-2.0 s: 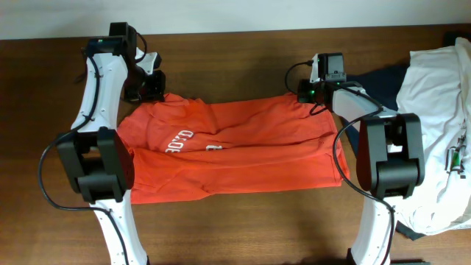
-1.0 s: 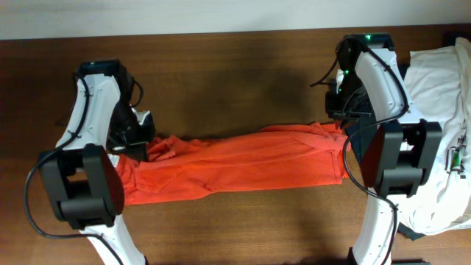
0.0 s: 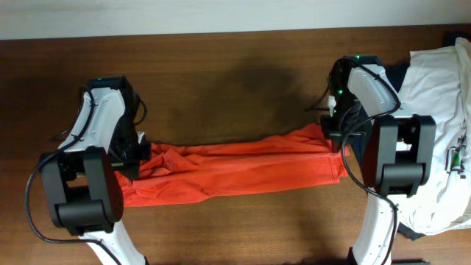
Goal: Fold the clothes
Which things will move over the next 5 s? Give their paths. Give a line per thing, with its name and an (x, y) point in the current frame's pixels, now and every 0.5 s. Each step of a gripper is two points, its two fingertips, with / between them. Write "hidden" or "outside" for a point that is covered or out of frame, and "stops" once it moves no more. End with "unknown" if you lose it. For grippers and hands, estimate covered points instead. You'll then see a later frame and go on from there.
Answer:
red t-shirt with white logo: (224, 169) (220, 171) (218, 171) (217, 171) (226, 169) (233, 166) (219, 170) (214, 172) stops
robot's left gripper: (137, 182)/(137, 182) (134, 193)/(134, 193) (132, 172)/(145, 169) (109, 151)/(132, 141) stops
robot's right gripper: (334, 151)/(336, 151) (342, 153)/(357, 155) (344, 151)/(363, 155) (332, 147)/(354, 153) (323, 160)/(323, 160) (324, 135)/(324, 135) (234, 162)/(239, 159) (237, 159)/(254, 150) (243, 165)/(243, 165) (241, 173)/(241, 173) (246, 150)/(255, 146)

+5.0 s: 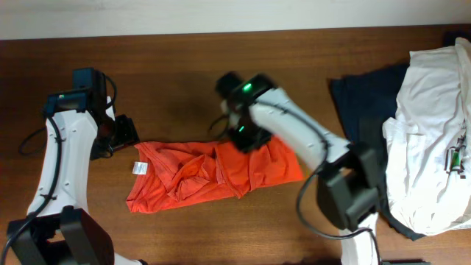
red t-shirt with white logo: (214, 172) (214, 172) (214, 172) (215, 171) (216, 171) (216, 171) (216, 171) (212, 171) (199, 167) (200, 162) (205, 160)
robot's left gripper: (108, 151)/(133, 141) (108, 151)/(133, 141) (108, 152)/(133, 142) (107, 154)/(135, 143) (138, 174)/(163, 173) (152, 180)/(155, 180) (132, 171)/(154, 167) (163, 178)/(165, 178) (116, 159)/(117, 159) (205, 139)/(206, 139) (213, 146)/(216, 146)
robot's right gripper: (246, 150)/(255, 146) (247, 144)/(261, 139) (238, 157)/(238, 157) (238, 162)/(252, 155) (271, 141)/(288, 137) (272, 140)/(288, 136) (287, 133)/(304, 131) (287, 134)/(304, 131) (291, 133)/(309, 130) (291, 133)/(309, 131) (283, 133)/(304, 130)

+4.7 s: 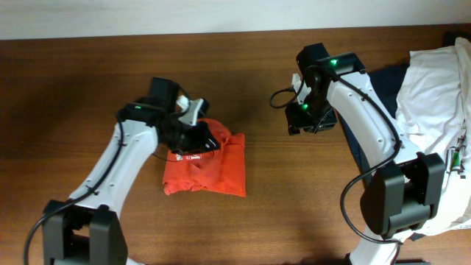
red t-shirt with white logo: (205, 160) (205, 160) (205, 160) (205, 160) (207, 161) (216, 163) (215, 169) (226, 165) (234, 160) (182, 151) (94, 136)
robot's left gripper: (213, 145)/(216, 145) (156, 113)/(163, 111) (148, 122)/(158, 118) (149, 124)/(158, 120) (152, 124)/(164, 121) (168, 122)/(182, 120) (179, 148)/(189, 147) (168, 168)/(177, 166) (206, 130)/(222, 132) (176, 113)/(177, 113) (44, 129)/(52, 117)
robot's right gripper: (290, 133)/(309, 131) (246, 141)/(263, 135) (201, 179)/(212, 170) (265, 167)/(268, 166) (221, 166)/(228, 163) (262, 172)/(274, 168) (235, 178)/(246, 175) (264, 138)/(282, 134) (274, 118)/(295, 112) (290, 117)/(312, 112) (299, 114)/(322, 110)

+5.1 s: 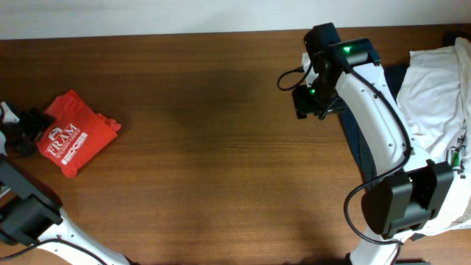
red t-shirt with white logo: (77, 133) (77, 133) (62, 136) (54, 138) stops
robot's left gripper: (39, 138)/(54, 117) (73, 92)/(90, 83) (113, 135)/(113, 135) (101, 146)/(101, 146) (133, 157)/(169, 151) (113, 175)/(156, 171) (111, 191)/(154, 187) (111, 191)/(154, 188) (111, 191)/(154, 188) (109, 192)/(153, 188) (113, 168)/(153, 164)
robot's right gripper: (299, 114)/(322, 111) (303, 113)/(328, 111) (303, 115)/(328, 113) (303, 113)/(335, 111) (334, 131)/(370, 139) (340, 165)/(380, 166) (340, 164)/(379, 164) (329, 158)/(371, 149) (330, 162)/(370, 157) stops

